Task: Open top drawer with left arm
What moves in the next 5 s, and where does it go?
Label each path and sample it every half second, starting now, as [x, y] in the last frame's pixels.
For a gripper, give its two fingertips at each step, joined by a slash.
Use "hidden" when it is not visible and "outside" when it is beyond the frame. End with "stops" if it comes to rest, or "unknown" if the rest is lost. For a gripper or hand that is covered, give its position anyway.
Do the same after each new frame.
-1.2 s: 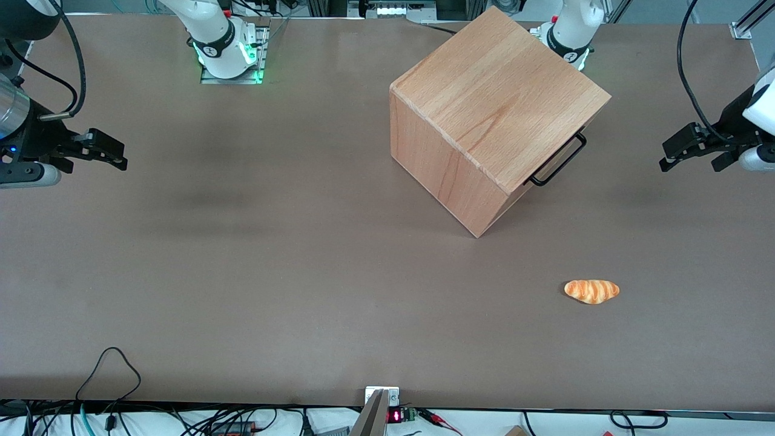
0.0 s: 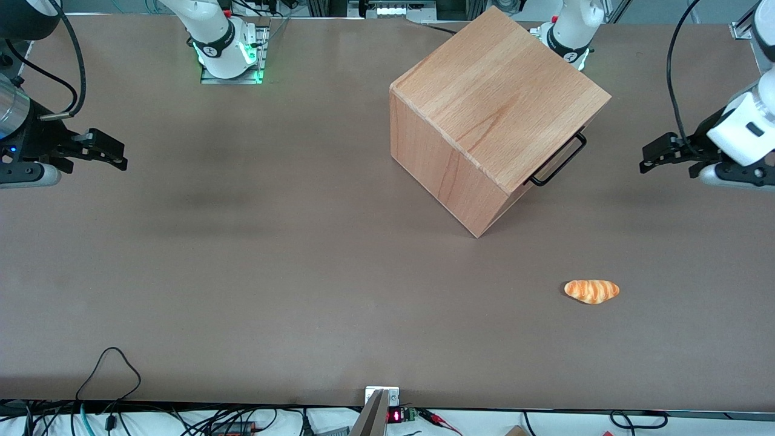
wooden drawer with black handle: [512, 130] [512, 130] [512, 130] [512, 130] [512, 130] [512, 130] [512, 130] [512, 130] [512, 130] [517, 134] [534, 148]
gripper: [645, 167]/[691, 171] [612, 164]/[651, 179] [586, 164]/[618, 188] [575, 159]/[602, 187] [563, 155]/[588, 183] [562, 155]/[588, 183] [561, 156]/[586, 184] [563, 159]/[587, 187] [562, 159]/[585, 187] [560, 163]/[583, 191] [562, 170]/[586, 197]

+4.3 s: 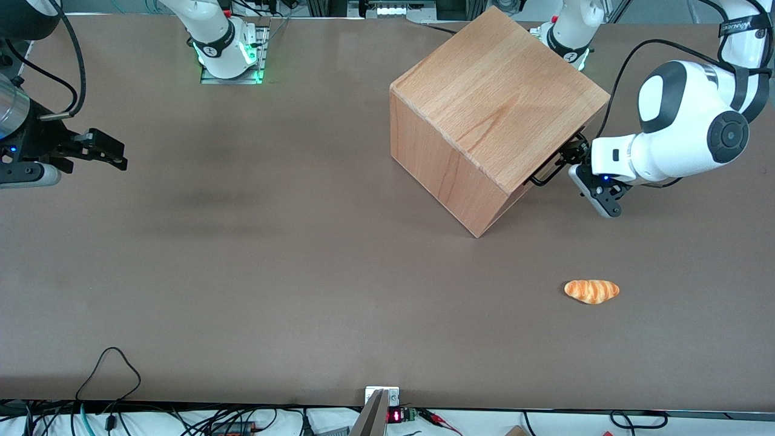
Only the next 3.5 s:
wooden drawer with black handle: [512, 130] [529, 144] [546, 159] [576, 183] [586, 192] stops
gripper: [560, 162]/[584, 190] [559, 165]/[583, 192] [585, 192]/[614, 218] [633, 221]/[671, 241] [639, 225]/[677, 246] [638, 222]/[677, 244] [651, 198]/[689, 223] [675, 174]/[721, 193]

